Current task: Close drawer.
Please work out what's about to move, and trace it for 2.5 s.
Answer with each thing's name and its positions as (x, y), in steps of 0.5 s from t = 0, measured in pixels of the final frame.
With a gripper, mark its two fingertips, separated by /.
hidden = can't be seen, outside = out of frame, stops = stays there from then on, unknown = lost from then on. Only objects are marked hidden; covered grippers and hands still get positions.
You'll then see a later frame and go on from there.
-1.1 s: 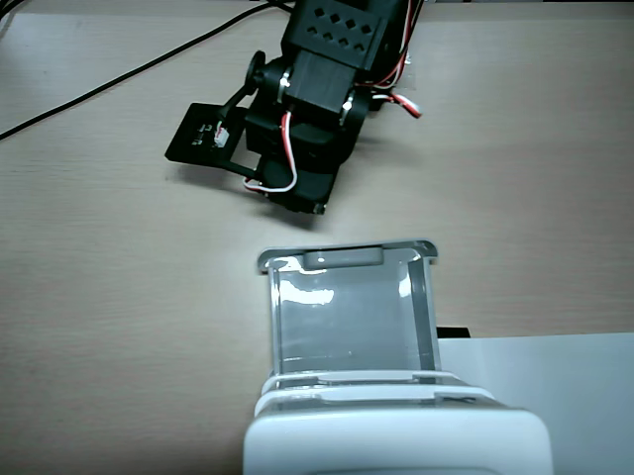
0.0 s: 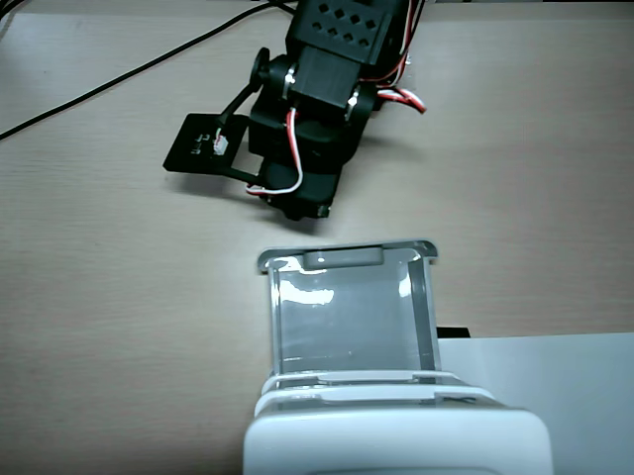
gray translucent drawer: (352, 315) (352, 315) (352, 315) (352, 326) (356, 380) (360, 424)
gripper: (298, 213)/(297, 214) (301, 211)/(301, 212) (314, 218)/(314, 219) (348, 237)/(348, 238) (344, 344)/(344, 346) (335, 345)/(335, 346)

